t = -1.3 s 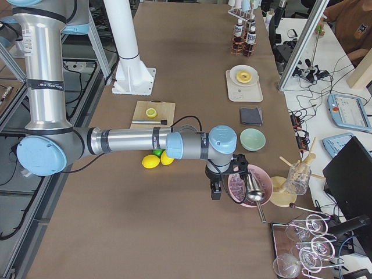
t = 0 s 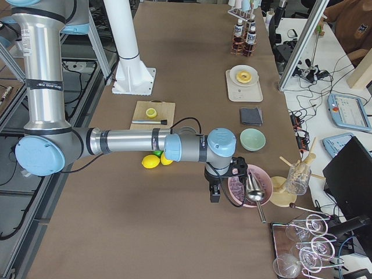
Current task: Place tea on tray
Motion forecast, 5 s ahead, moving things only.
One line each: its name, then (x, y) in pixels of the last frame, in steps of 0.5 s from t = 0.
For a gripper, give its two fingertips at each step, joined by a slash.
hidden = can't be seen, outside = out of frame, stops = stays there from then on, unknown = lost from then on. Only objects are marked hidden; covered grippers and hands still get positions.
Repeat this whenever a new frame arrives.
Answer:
robot's left gripper: outside outside outside outside outside outside outside outside (223, 1)/(219, 4) (228, 8)/(224, 13) (230, 8)/(227, 14)

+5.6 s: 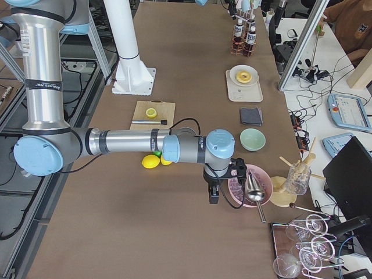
tea bottle with white cap: (238, 35) (238, 35) (238, 35) (238, 34) (239, 33) (239, 27) (240, 15) (234, 14) (223, 22) (214, 34) (207, 48)
robot's left gripper: (235, 15)/(234, 21) (238, 17)/(237, 24) (240, 19)/(239, 25) (240, 20)/(239, 26) (240, 22)/(240, 25) (243, 17)/(243, 19) (246, 1)/(246, 3) outside (226, 0)/(226, 2) (217, 19)/(217, 21) (208, 35)/(208, 38)

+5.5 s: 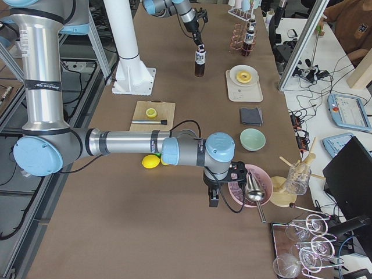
tea bottle with white cap: (200, 62) (200, 66) (200, 70) stops
robot's left gripper: (201, 46)/(201, 49) (201, 54)/(201, 57) (201, 58)/(201, 61) (202, 58)/(201, 63) (203, 53)/(201, 61) (212, 45)/(211, 53) (222, 38)/(223, 45) (225, 25)/(227, 32) outside/(229, 6) outside outside
robot's right gripper: (211, 181)/(212, 203) (211, 181)/(212, 203) (212, 181)/(213, 202) (213, 180)/(214, 201) (214, 180)/(215, 201) (215, 179)/(216, 200) (215, 178)/(216, 200) (215, 177)/(217, 198) (215, 174)/(216, 195) (220, 154)/(222, 174) (224, 102)/(224, 117)

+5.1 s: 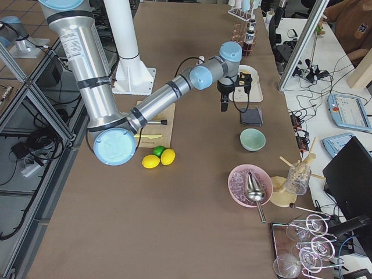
tea bottle with white cap: (201, 73) (201, 73) (201, 73) (201, 73) (201, 73) (201, 73) (201, 73) (201, 72) (201, 72) (208, 73) (224, 75)
robot's right gripper: (223, 94)/(222, 108) (214, 63)/(213, 76) (204, 48)/(203, 59) (198, 49)/(198, 58) (199, 50)/(199, 59) (201, 54)/(202, 62) (202, 56)/(202, 64) (201, 57)/(202, 64) (201, 61)/(201, 64) (202, 58)/(203, 61) (216, 55)/(217, 59)

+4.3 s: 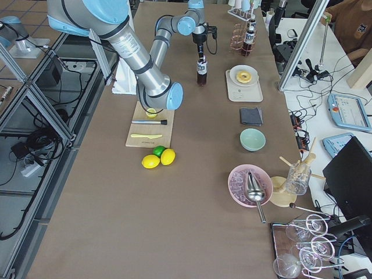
tea bottle with white cap: (202, 71) (217, 74) (233, 77) (248, 79) (248, 84) stops
robot's right gripper: (201, 60)/(201, 63) (209, 56)/(209, 59) (229, 60)/(230, 63) (249, 64)/(250, 67) (250, 70)/(251, 73) (247, 70)/(248, 73) (247, 67)/(249, 74) (249, 63)/(252, 72) (241, 69)/(243, 79) (231, 102)/(234, 113) (218, 145)/(224, 159)

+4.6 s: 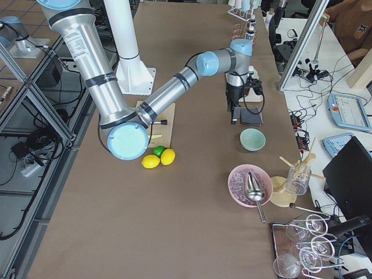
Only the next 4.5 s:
robot's right gripper: (230, 107)/(233, 118) (216, 149)/(221, 164) (209, 171)/(211, 190) (204, 186)/(205, 208) (201, 192)/(200, 214) stops

